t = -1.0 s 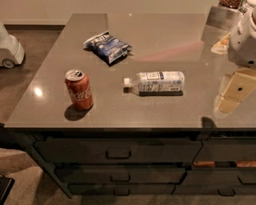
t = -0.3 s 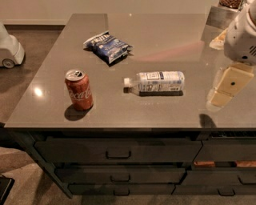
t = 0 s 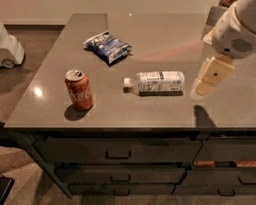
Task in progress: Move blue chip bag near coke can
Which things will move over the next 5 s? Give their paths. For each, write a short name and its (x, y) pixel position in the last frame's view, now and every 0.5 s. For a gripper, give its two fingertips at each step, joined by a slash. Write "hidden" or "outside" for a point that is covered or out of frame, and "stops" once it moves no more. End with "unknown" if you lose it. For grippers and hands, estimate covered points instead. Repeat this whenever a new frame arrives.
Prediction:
blue chip bag: (108, 47) (108, 47) (108, 47) (108, 47) (108, 47) (108, 47) (108, 47) (108, 47) (108, 47) (106, 47) (101, 46)
robot gripper: (195, 97)/(204, 40) (177, 88)/(194, 38) (170, 85)/(190, 38) (158, 74)/(180, 33) (139, 63)/(160, 27) (120, 53)/(139, 24) (109, 51)/(127, 27) (102, 52)/(118, 31) (100, 56)/(112, 34) (100, 56)/(110, 38) (102, 53)/(107, 43)

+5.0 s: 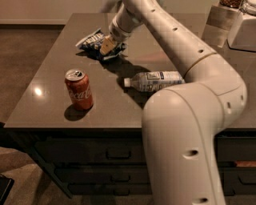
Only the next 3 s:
blue chip bag: (101, 46) (89, 51) (76, 57) (75, 62) (76, 64) (80, 66) (88, 71)
robot gripper: (102, 53)/(107, 43) (93, 52)/(97, 45) (82, 58)/(85, 52) (81, 63)/(85, 56) (84, 65)/(87, 57) (87, 66)/(89, 54) (88, 71)/(89, 47)

